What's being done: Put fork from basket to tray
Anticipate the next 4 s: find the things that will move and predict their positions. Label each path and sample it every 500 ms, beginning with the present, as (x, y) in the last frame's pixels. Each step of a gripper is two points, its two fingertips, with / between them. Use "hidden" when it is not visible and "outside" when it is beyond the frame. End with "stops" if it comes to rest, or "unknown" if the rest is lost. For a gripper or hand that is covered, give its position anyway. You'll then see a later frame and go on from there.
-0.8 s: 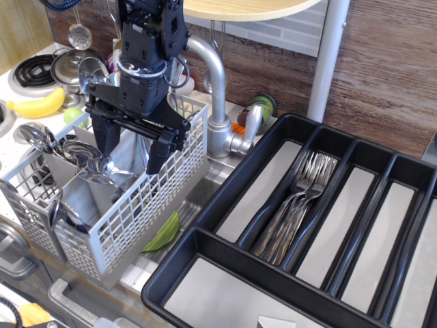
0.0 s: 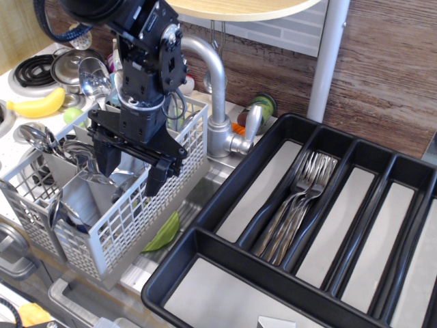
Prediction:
silver fork: (128, 204) (124, 208) (120, 187) (132, 129) (206, 85) (251, 142) (278, 159) (267, 181) (260, 194)
black robot gripper: (106, 176)/(150, 195) (109, 178)/(133, 189) (111, 153)/(123, 159) (125, 91)/(135, 96) (197, 42)/(206, 46) (246, 100)/(255, 104) (270, 119)/(279, 122) (263, 143)/(271, 146) (258, 157)/(266, 161)

